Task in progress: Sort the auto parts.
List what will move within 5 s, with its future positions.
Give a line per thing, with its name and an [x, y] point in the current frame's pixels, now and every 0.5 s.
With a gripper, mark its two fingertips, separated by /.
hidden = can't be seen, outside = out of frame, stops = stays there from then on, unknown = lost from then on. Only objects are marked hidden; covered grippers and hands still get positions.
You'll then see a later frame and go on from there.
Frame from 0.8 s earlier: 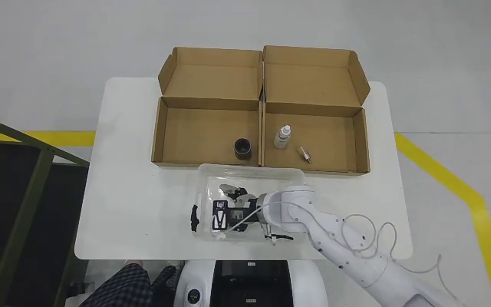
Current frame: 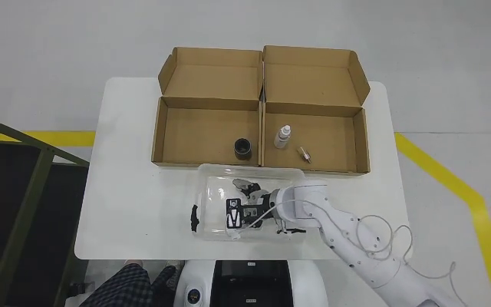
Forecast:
robot's right gripper: [239, 230]/[237, 182] [256, 230]/[256, 183] [263, 220]/[263, 187] [264, 213]/[265, 192] [260, 212]/[261, 192] [255, 210]/[255, 190] [249, 205]/[251, 186] [252, 214]/[253, 184] [260, 227]/[266, 179] [261, 208]/[264, 188] [261, 207]/[264, 186]

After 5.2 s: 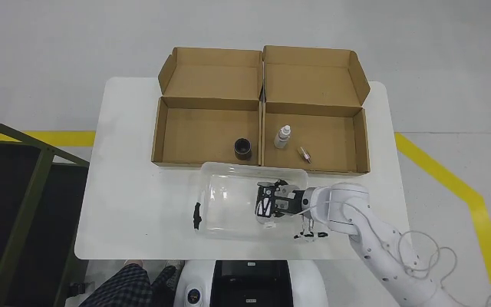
shiny metal cylindrical sleeve: hidden [249, 193] [241, 186] [233, 178] [228, 161] [222, 150] hidden hidden hidden hidden [228, 142]
robot's right gripper: [257, 205]/[260, 185] [244, 202]/[247, 180] [232, 200]/[235, 177] [227, 187]/[230, 164] [220, 163]/[225, 141] [218, 153]/[224, 133] [215, 148]/[221, 129] [216, 147]/[222, 129] [216, 148]/[222, 130] [210, 149]/[219, 120] [219, 165]/[235, 115]

